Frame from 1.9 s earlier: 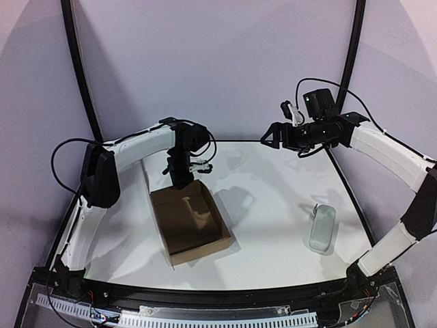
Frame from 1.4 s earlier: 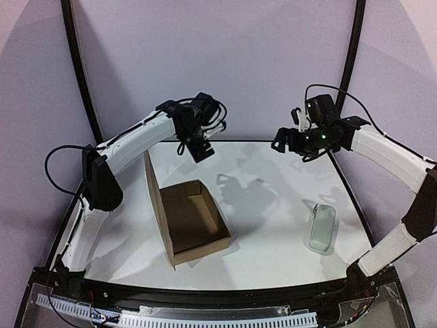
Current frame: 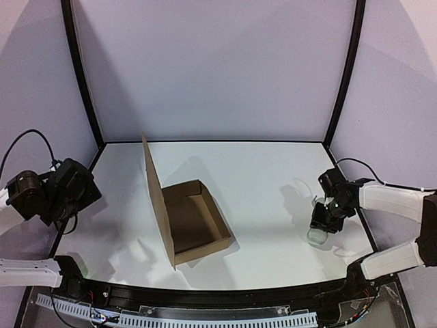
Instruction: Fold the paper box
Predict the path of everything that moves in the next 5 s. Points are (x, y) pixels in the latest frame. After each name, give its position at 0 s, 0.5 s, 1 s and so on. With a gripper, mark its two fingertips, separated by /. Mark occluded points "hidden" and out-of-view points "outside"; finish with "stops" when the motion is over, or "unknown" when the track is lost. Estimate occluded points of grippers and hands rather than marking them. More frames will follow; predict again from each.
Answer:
brown cardboard box: (184, 215) (184, 215) (184, 215) (184, 215) (191, 216) (196, 215) (199, 213) (199, 213) (198, 212) (195, 211) (193, 209)
pale green zippered case: (321, 222) (248, 204) (194, 202) (193, 218) (196, 217) (199, 219) (201, 221) (201, 221) (200, 221) stops
left gripper: (93, 202)/(100, 195) (111, 206)/(114, 199) (127, 210)/(127, 202) (132, 208)/(136, 200) (138, 216)/(153, 189) (177, 199)/(194, 181) (199, 165)/(217, 156) (124, 154)/(131, 145) (97, 195)/(101, 187) (105, 202)/(108, 196) (113, 200)/(116, 194)
right gripper: (311, 225)/(330, 232) (238, 209)/(255, 215) (186, 202)/(201, 205) (182, 189)/(190, 195) (227, 201)/(234, 207) (252, 194)/(260, 204) (265, 190)/(280, 206) (266, 196)/(290, 208) (250, 170)/(253, 188) (238, 165)/(238, 181) (232, 166)/(232, 175)

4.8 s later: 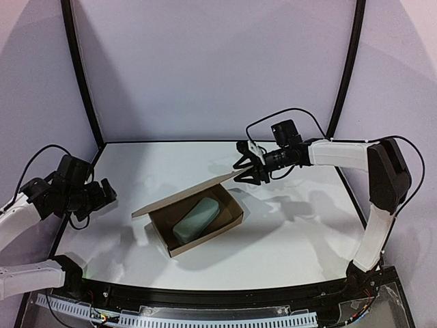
brown cardboard box: (194, 210) (192, 206) (195, 191) (199, 177) (201, 173) (201, 172) (198, 168) (195, 167) (194, 170) (195, 175) (196, 181)
pale green zippered case: (197, 221) (197, 221) (198, 212) (200, 202) (201, 201) (201, 201) (200, 198) (198, 198) (196, 200) (197, 202) (198, 205)
left gripper: (113, 200)/(115, 195) (115, 199)/(118, 193) (120, 190)/(125, 181) (137, 173)/(142, 165) (151, 157)/(154, 154) (158, 150)/(158, 147) (154, 146)/(155, 143) (154, 146)/(154, 142) (158, 153)/(157, 149) (157, 161)/(157, 157) (159, 169)/(158, 165)
right gripper: (233, 167)/(234, 180) (231, 165)/(230, 168) (237, 157)/(236, 160) (244, 148)/(243, 152) (245, 146)/(244, 149) (245, 146)/(244, 148) (235, 144)/(236, 147) (228, 146)/(229, 150) (224, 154)/(224, 158) (223, 162)/(224, 166) (225, 169)/(226, 173)

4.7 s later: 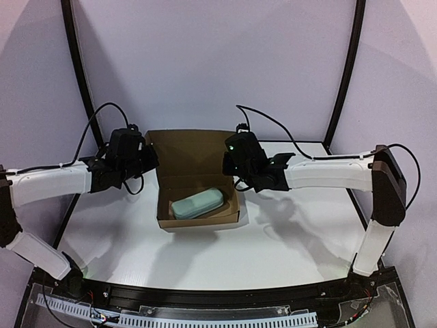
brown cardboard box: (195, 178) (197, 182) (198, 181) (198, 181) (197, 187) (196, 195) (192, 200) (190, 201) (189, 201) (189, 204) (190, 208)
pale green zippered case: (197, 204) (199, 206) (199, 206) (198, 203) (198, 202) (198, 205) (195, 210) (193, 212) stops
left gripper: (158, 165)/(157, 161) (160, 172)/(159, 168) (165, 169)/(165, 165) (167, 173)/(166, 169) (165, 188)/(165, 184) (165, 205)/(165, 199) (156, 214)/(159, 202) (115, 195)/(124, 178) (146, 183)/(154, 175) (159, 185)/(166, 180) (158, 197)/(165, 190)
right gripper: (224, 165)/(225, 169) (226, 171)/(227, 175) (227, 172)/(227, 176) (227, 173)/(228, 177) (232, 182)/(232, 186) (235, 194)/(236, 198) (232, 200)/(233, 204) (230, 202)/(231, 206) (229, 202)/(230, 206) (226, 204)/(230, 213) (237, 203)/(236, 221)

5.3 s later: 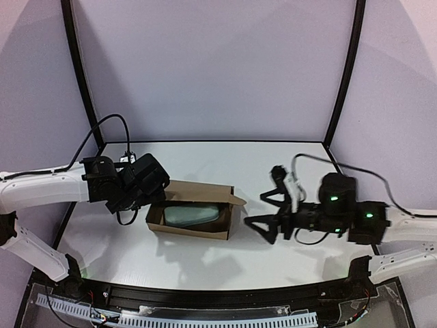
left gripper: (160, 203)/(166, 197) (162, 209)/(169, 204) (163, 215)/(170, 210) (160, 219)/(167, 214) (152, 203)/(158, 198) (148, 190)/(154, 185) (158, 200)/(163, 197) (160, 205)/(165, 203) (157, 204)/(162, 202) (152, 204)/(158, 202) (154, 211)/(160, 209)
right gripper: (260, 197)/(244, 220) (254, 184)/(246, 194) (226, 211)/(230, 218) (224, 223)/(227, 228) (224, 216)/(227, 221) (224, 209)/(228, 215) (225, 210)/(228, 216) (225, 212)/(229, 218) stops

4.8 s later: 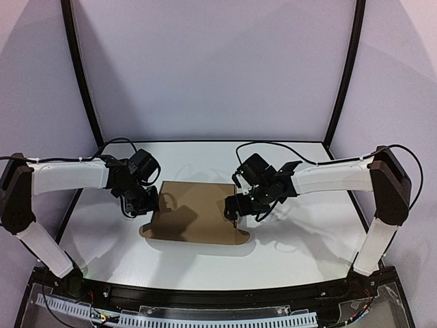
brown cardboard box: (195, 213) (196, 213) (200, 213) (201, 213) (201, 213) (201, 213) (203, 208) (200, 206) (197, 209) (195, 212) (192, 214)
left gripper: (153, 211)/(159, 209) (155, 211)/(161, 207) (152, 212)/(168, 205) (150, 215)/(168, 205) (153, 218)/(177, 205) (157, 219)/(180, 206) (156, 220)/(180, 207) (147, 221)/(174, 204) (145, 219)/(172, 200) (142, 217)/(170, 197) (139, 213)/(167, 193)
right gripper: (225, 213)/(229, 219) (225, 214)/(229, 219) (227, 214)/(237, 222) (230, 223)/(248, 233) (227, 223)/(247, 234) (225, 226)/(244, 234) (226, 217)/(246, 225) (224, 202)/(256, 211) (224, 196)/(252, 211) (223, 191)/(247, 211) (224, 185)/(243, 209)

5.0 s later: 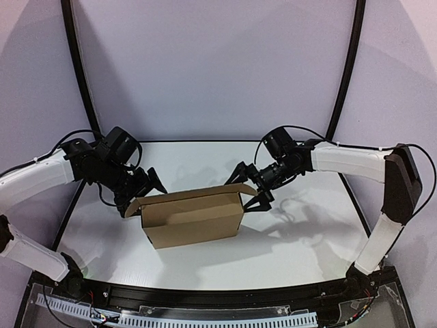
left gripper: (140, 215)/(167, 193) (133, 196)/(158, 180) (125, 178)/(148, 167) (124, 172)/(142, 165) (133, 188)/(142, 183) (137, 195)/(141, 191) (134, 195)/(138, 191) (132, 194)/(135, 191) (134, 191)/(138, 188) (135, 190)/(139, 187) (137, 189)/(141, 185)
right gripper: (223, 186)/(243, 210) (234, 169)/(247, 186) (244, 152)/(250, 161) (249, 149)/(251, 153) (242, 170)/(245, 174) (238, 178)/(240, 182) (238, 178)/(241, 181) (236, 178)/(240, 182) (237, 179)/(240, 182) (235, 176)/(238, 179) (234, 174)/(237, 177)

